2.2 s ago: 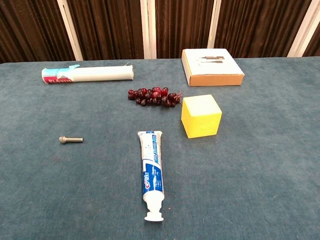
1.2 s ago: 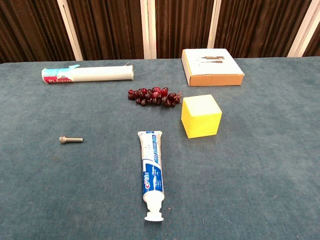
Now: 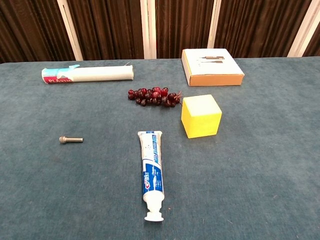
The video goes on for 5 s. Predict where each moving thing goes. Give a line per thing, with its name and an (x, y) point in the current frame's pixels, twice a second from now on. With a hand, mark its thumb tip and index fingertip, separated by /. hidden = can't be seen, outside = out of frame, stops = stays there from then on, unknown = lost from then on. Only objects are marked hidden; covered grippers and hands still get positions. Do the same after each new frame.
five-fingered robot hand: outside (21, 109)/(38, 92) (42, 126)/(54, 110) (65, 125)/(71, 113) (73, 133)/(79, 121) (76, 136)/(80, 124) (76, 141)/(80, 130) (82, 142)/(85, 133) (81, 143)/(84, 133) (81, 143)/(84, 135) (81, 143)/(82, 137)

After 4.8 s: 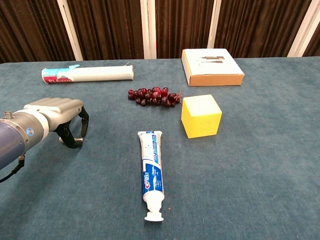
silver metal bolt: (70, 140) (70, 140) (71, 135) (72, 129) (76, 123) (82, 119) (81, 120) (77, 126) (74, 130) (68, 136) (66, 136)
five-fingered robot hand: (81, 143)/(83, 136) (81, 143)/(82, 138) (80, 137)/(81, 132) (79, 130)/(80, 124) (80, 121)/(80, 115) (84, 116)/(85, 109) (81, 116)/(82, 110) (77, 122)/(77, 116) (72, 127)/(74, 121) (66, 131)/(70, 125) (59, 139)/(74, 110)

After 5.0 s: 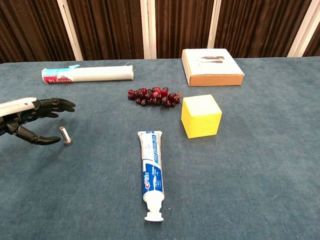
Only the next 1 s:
five-fingered robot hand: (59, 139)/(74, 110) (14, 104)/(27, 60) outside

